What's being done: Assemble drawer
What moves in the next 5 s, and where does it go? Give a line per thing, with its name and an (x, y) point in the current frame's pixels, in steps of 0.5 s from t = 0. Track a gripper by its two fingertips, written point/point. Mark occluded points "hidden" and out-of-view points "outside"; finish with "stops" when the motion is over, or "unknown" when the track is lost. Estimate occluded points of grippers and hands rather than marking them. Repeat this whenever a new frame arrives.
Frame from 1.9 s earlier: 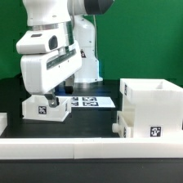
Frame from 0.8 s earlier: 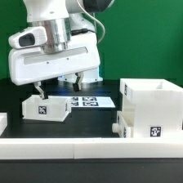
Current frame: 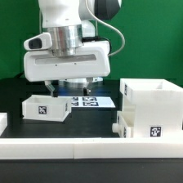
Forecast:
small white drawer with knob: (47, 108) (47, 108) (47, 108) (47, 108) (48, 108) (56, 107) (69, 102) (75, 100) (82, 102) (88, 104) (92, 106)
gripper: (57, 97)/(83, 95) (57, 98)/(83, 96) (55, 109)/(80, 108) (58, 112)/(78, 111) (66, 112)/(69, 111) (74, 109)/(76, 109) (91, 100)/(93, 100) (91, 100)/(93, 100) (89, 101)/(90, 100) (88, 102)/(88, 101) (86, 104)/(86, 103)

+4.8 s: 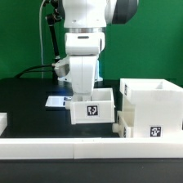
small white drawer with knob: (92, 106) (92, 106) (91, 107) (92, 107) (92, 107) (98, 110) (100, 110) (105, 110) (108, 110) (110, 110) (114, 111)
gripper: (87, 104)/(87, 103) (83, 104)/(83, 104) (78, 105)/(78, 105) (82, 103)/(82, 103) (81, 103)/(81, 102) (86, 106)/(86, 105) (89, 107)/(89, 107) (93, 107)/(92, 106) (96, 107)/(96, 107) (97, 108)/(97, 107) (102, 108)/(102, 108)

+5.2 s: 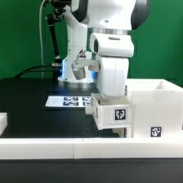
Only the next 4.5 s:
small white drawer with knob: (116, 111) (116, 111) (116, 111) (116, 111) (117, 111) (119, 110) (120, 110) (130, 110) (139, 110) (146, 110)
gripper: (103, 108)/(103, 108) (102, 108)/(102, 108) (108, 107)/(102, 100) (96, 97)/(91, 88) (91, 100)/(85, 91) (84, 110)/(79, 99) (97, 114)/(91, 102) (101, 115)/(95, 103) (117, 115)/(111, 102) (124, 114)/(117, 102)

